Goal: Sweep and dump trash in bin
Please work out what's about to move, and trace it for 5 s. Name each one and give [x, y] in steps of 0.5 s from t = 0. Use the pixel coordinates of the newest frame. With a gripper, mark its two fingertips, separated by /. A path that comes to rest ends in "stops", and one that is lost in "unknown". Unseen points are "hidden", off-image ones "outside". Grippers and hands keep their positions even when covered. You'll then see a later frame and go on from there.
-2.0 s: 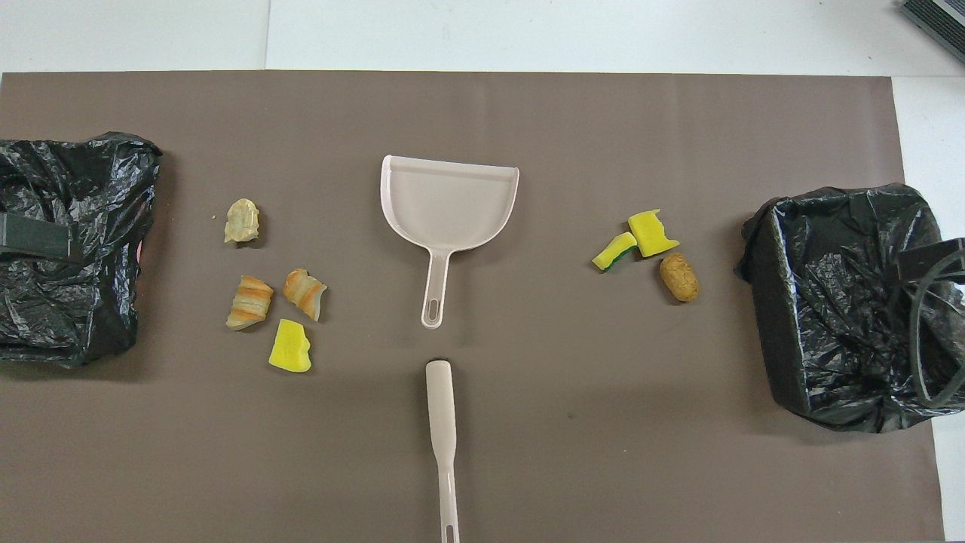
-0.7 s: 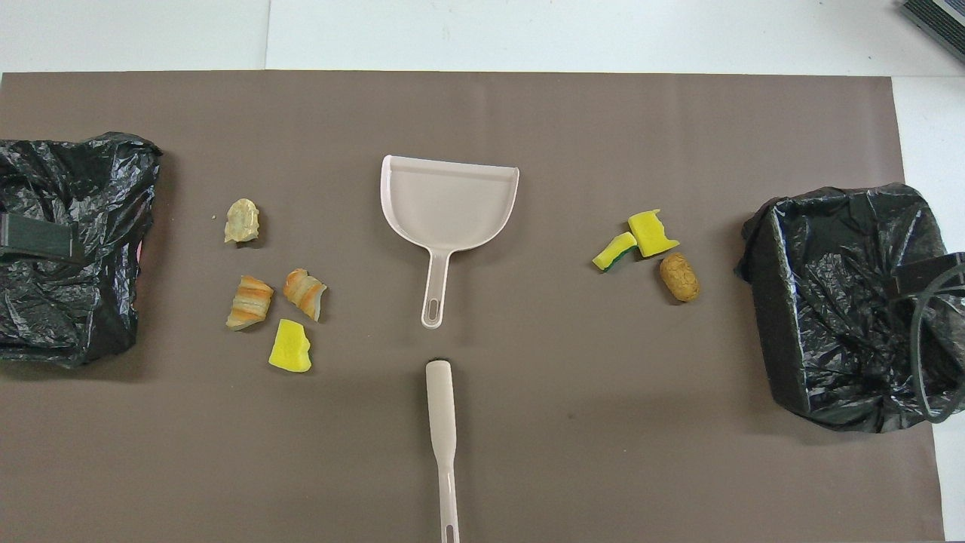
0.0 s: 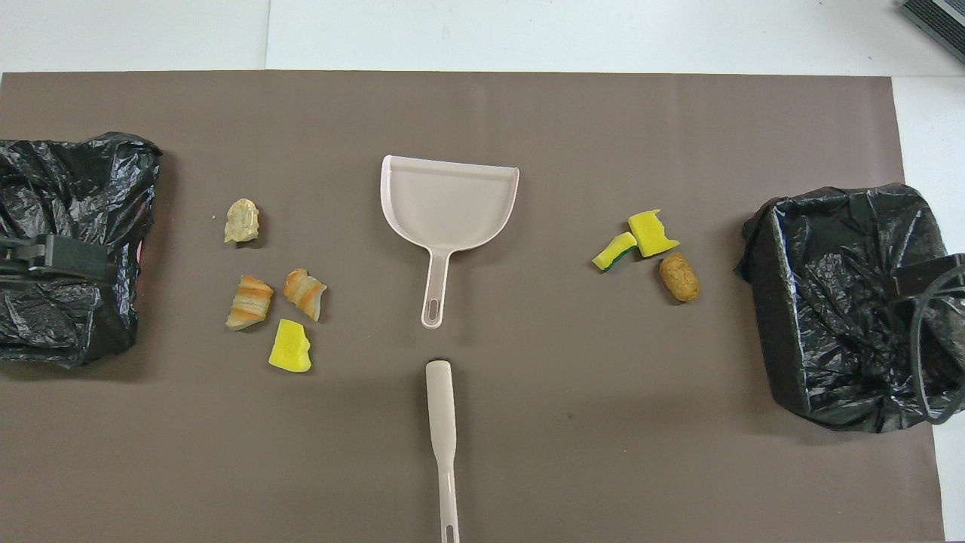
beige hand brush: [443, 446] [443, 446] [443, 446] [443, 446] [443, 446] [443, 446] [424, 438] [310, 391] [205, 349] [168, 334] [164, 332]
robot's left gripper: [109, 273]/[23, 280] [249, 340]/[165, 343] [402, 415]/[328, 417] [474, 482]/[411, 481] [478, 491]/[419, 491] [465, 489]/[427, 490] [440, 476]/[425, 477] [341, 441]/[322, 442] [199, 391]/[179, 393] [176, 384]/[157, 386] [171, 383]/[152, 385]
robot's right gripper: outside/[899, 290] outside/[899, 291] outside/[898, 292] [934, 265]/[853, 280] [807, 247]/[736, 259] [766, 248]/[697, 259] [766, 248]/[697, 258] [698, 246]/[631, 247] [576, 254]/[514, 251] [490, 277]/[432, 274] [475, 279]/[423, 278]

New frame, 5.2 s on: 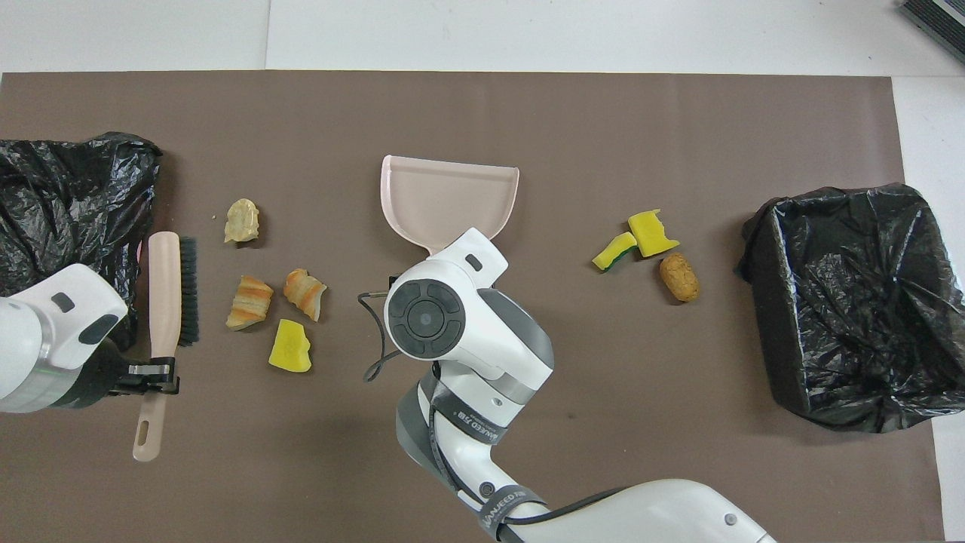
beige dustpan: [448, 211] [449, 211] [453, 212] [467, 239] [484, 262] [492, 277] [478, 281] stops
beige hand brush: [163, 332] [161, 329] [166, 313] [190, 304] [227, 321] [268, 334] [325, 331] [367, 334] [307, 375] [333, 383] [362, 350]
striped croissant piece: [250, 303] [250, 303] [250, 303] [250, 303] [271, 308] [298, 311] [344, 307] [387, 304] [384, 308] [385, 306] [393, 291]
striped croissant piece: [305, 293] [305, 293] [305, 293] [305, 293] [313, 290] [326, 285] [353, 271] [377, 258] stops
yellow sponge piece: [289, 347] [289, 347] [289, 347] [289, 347] [296, 348] [307, 350] hidden hidden [355, 363] [363, 358] [388, 338]
robot's left gripper: [171, 383]/[152, 385] [171, 383]/[152, 385] [161, 342]/[142, 345] [197, 346]/[180, 348] [220, 367]/[204, 369] [276, 372]/[260, 375] [347, 366]/[332, 370] [388, 370]/[372, 372] [327, 408]/[312, 416] [364, 408]/[351, 419] [394, 374]/[381, 383]
robot's right gripper: [472, 279]/[425, 278] [456, 287]/[435, 287] [467, 273]/[447, 276] [533, 292]/[516, 305] [587, 278]/[581, 296] [577, 279]/[574, 298] [560, 282]/[558, 301] stops

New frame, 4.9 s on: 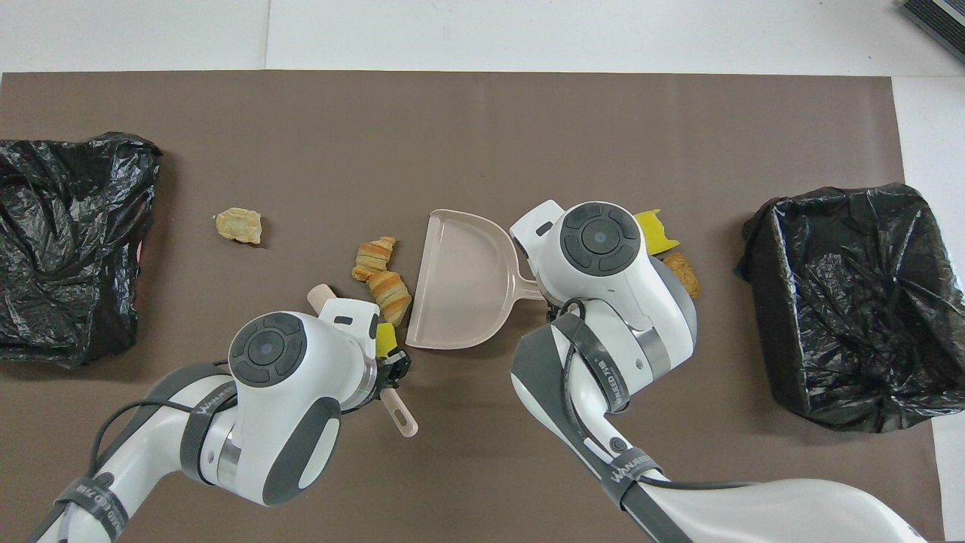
beige dustpan: [472, 282] [472, 282] [469, 282] [472, 288] [473, 286] [482, 273] [480, 262] [475, 259] [477, 262] [484, 267] [481, 271]
beige hand brush: [359, 356] [387, 302] [340, 297] [225, 260] [216, 243] [240, 244] [322, 259] [291, 246] [284, 253] [339, 287] [400, 313]
pale bread chunk: [238, 226] [238, 226] hidden [238, 226] [239, 226] [255, 227] [334, 241] [348, 247] [358, 250] [379, 258] [428, 280]
striped croissant piece: [389, 296] [430, 251] [425, 253] [413, 268] [414, 268] [418, 267] [417, 267] [414, 267] [418, 269] [426, 271] [464, 283]
striped croissant piece: [374, 258] [398, 234] [392, 237] [392, 237] [392, 237] [392, 237] [392, 237] [392, 237] [397, 235] [407, 231] [435, 248]
yellow sponge piece: [383, 339] [431, 323] [428, 324] [437, 335] [439, 333] [453, 318] [453, 309] [448, 306] [449, 309] [455, 314] [478, 317]
robot's left gripper: [391, 380]/[379, 390] [412, 333]/[397, 339] [358, 337]/[342, 339] [230, 302]/[213, 303] [221, 283]/[205, 283] [242, 285]/[226, 284] [334, 302]/[318, 302] [299, 283]/[282, 284] [280, 298]/[265, 299] [340, 326]/[325, 326] [407, 351]/[392, 351]
robot's right gripper: [560, 283]/[558, 301] [559, 282]/[557, 300] [557, 280]/[556, 298] [558, 269]/[560, 288] [559, 268]/[561, 286] [572, 247]/[574, 266] [568, 234]/[571, 252] [562, 231]/[565, 250] [562, 232]/[565, 250] [571, 239]/[574, 257] [568, 246]/[571, 265]

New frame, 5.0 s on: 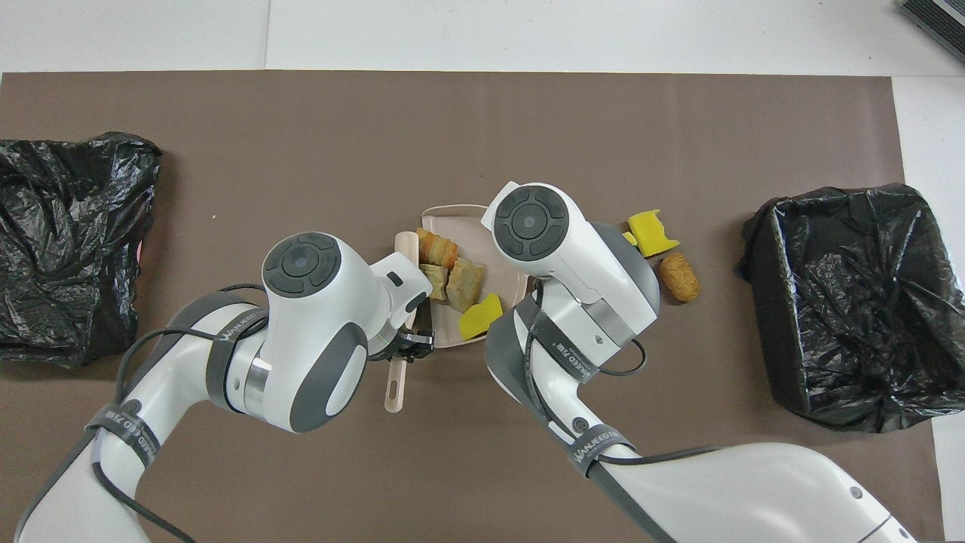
beige dustpan: [481, 271] [476, 269] [462, 263] [477, 256] [581, 227] [724, 223] [865, 253] [916, 289] [939, 301] [951, 308] [853, 267]
beige hand brush: [403, 314] [417, 321] [386, 309] [336, 293] [338, 334] [439, 369] [496, 393] [499, 409] stops
pale bread chunk: [430, 281] [448, 281] [432, 274] [451, 263] [549, 235] [689, 232] [829, 261] [878, 296] [868, 314] [859, 330] [859, 330]
striped croissant piece: [466, 284] [478, 284] [463, 280] [483, 270] [584, 246] [728, 241] [869, 267] [912, 301] [859, 309] [811, 315] [811, 315]
striped croissant piece: [436, 249] [453, 253] [437, 248] [455, 237] [553, 206] [690, 201] [825, 230] [879, 264] [860, 279] [844, 293] hidden
yellow sponge piece: [480, 317] [477, 315] [460, 311] [481, 302] [581, 282] [728, 281] [874, 308] [925, 339] [892, 352] [863, 363] [863, 363]
robot's left gripper: [408, 352]/[393, 352] [427, 361]/[412, 361] [402, 347]/[386, 350] [344, 330]/[327, 334] [344, 379]/[325, 381] [461, 414]/[444, 415] [512, 436]/[496, 437] [513, 447]/[498, 448] [520, 439]/[481, 443] [465, 360]/[407, 376] [343, 303]/[282, 318]
robot's right gripper: [568, 246]/[571, 265] [562, 241]/[565, 259] [545, 245]/[548, 263] [568, 231]/[571, 250] [689, 207]/[691, 229] [841, 187]/[844, 211] outside outside outside outside outside

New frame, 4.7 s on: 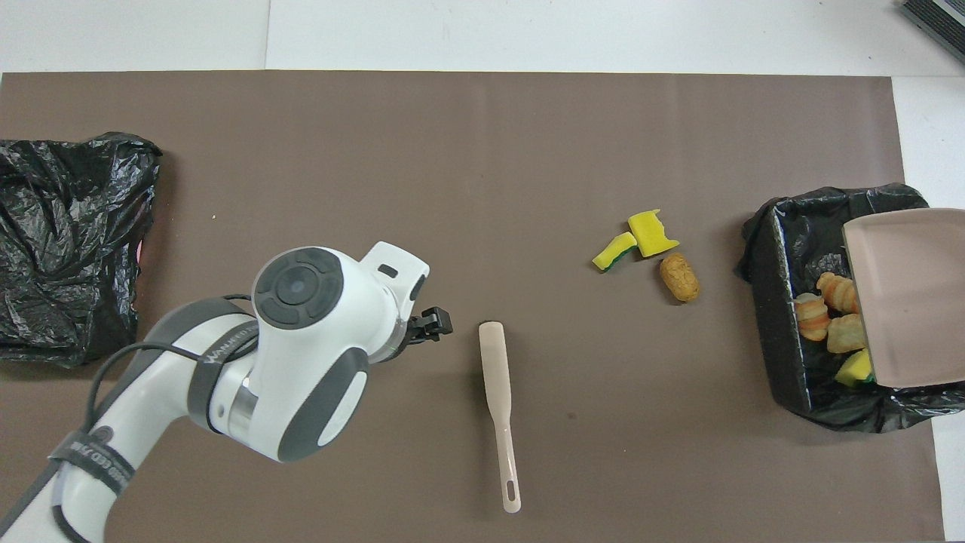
beige dustpan: [926, 294] [818, 254] [709, 212] [598, 187] [520, 192] [507, 198] stops
robot's left gripper: [435, 334]/[377, 352] [304, 302]/[242, 314] [205, 307]/[142, 310] [115, 312]/[37, 314] [102, 313]/[23, 315] [102, 310]/[22, 312] [81, 270]/outside [97, 244]/[10, 252] [235, 237]/[156, 243] [405, 269]/[333, 272] [520, 279]/[458, 282]
robot's right gripper: outside [955, 278]/[947, 300] [788, 283]/[770, 294] [638, 274]/[618, 279] [534, 274]/[515, 275] [548, 248]/[495, 248] [694, 196]/[629, 210] [833, 167]/[761, 192] [941, 211]/[854, 223] [957, 250]/[872, 256] [953, 253]/[869, 259]

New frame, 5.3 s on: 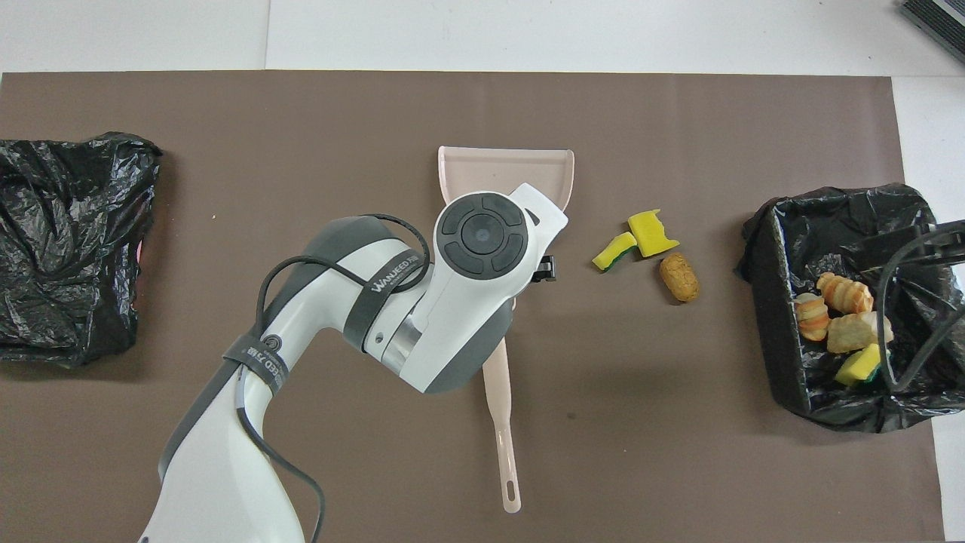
beige dustpan: [507, 199] [507, 199] [507, 199] [507, 199] [507, 199] [507, 199] [506, 199] [486, 190] [452, 178] [371, 187] [300, 234]
robot's left gripper: [529, 273]/[468, 277] [541, 285]/[484, 285] [536, 279]/[486, 280] [534, 278]/[488, 279] [533, 278]/[491, 279] [534, 276]/[493, 277] [531, 278]/[492, 279] [508, 276]/[489, 276] [439, 264]/[418, 258] [305, 261]/[286, 249] [190, 298]/[178, 280]
robot's right gripper: [952, 253]/[867, 259] [952, 253]/[867, 259] [952, 253]/[867, 259] [952, 253]/[867, 259] [952, 253]/[867, 259] [952, 253]/[867, 259] [952, 253]/[867, 259] [952, 253]/[867, 259] [849, 280]/[776, 292] [714, 316]/[646, 347] [603, 364]/[538, 382]

